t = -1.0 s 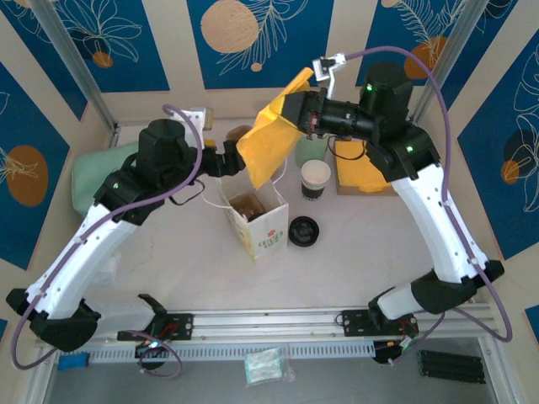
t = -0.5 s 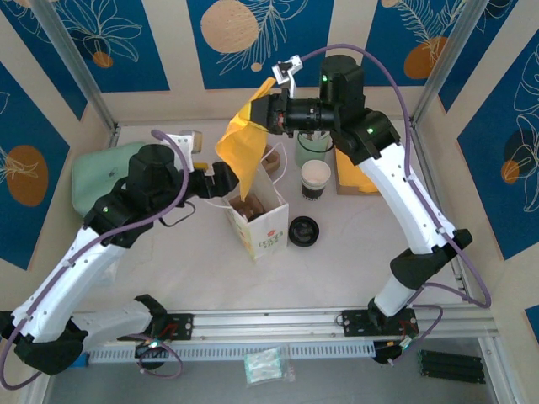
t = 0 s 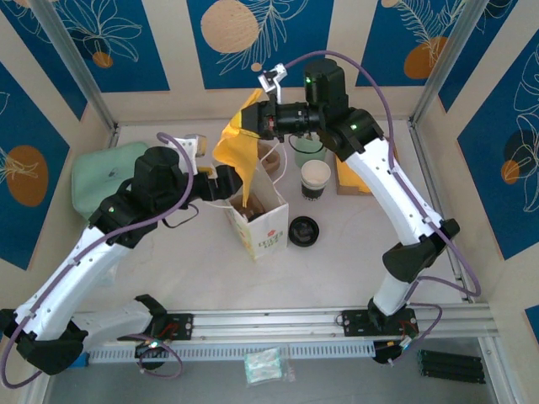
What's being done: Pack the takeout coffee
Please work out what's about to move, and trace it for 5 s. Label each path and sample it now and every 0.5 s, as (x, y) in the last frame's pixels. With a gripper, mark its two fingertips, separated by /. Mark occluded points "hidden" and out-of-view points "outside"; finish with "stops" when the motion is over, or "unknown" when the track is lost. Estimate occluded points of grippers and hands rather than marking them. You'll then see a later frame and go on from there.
yellow paper napkin: (239, 147) (237, 151) (234, 151) (237, 166) (240, 180) (250, 211) stops
robot's left gripper: (212, 170)/(240, 170) (214, 172)/(242, 171) (211, 174)/(239, 174) (210, 182)/(239, 182) (209, 186)/(237, 185) (208, 186)/(237, 186) (203, 167)/(233, 168) (168, 146)/(204, 145) (122, 164)/(160, 158) (142, 195)/(175, 194) (152, 196)/(182, 196)
robot's right gripper: (232, 124)/(232, 124) (229, 130)/(229, 130) (226, 130)/(227, 130) (230, 140)/(230, 140) (229, 139)/(234, 144) (227, 137)/(236, 145) (245, 123)/(257, 132) (301, 129)/(320, 138) (361, 156)/(388, 171) (361, 187)/(390, 197) (350, 190)/(379, 192)

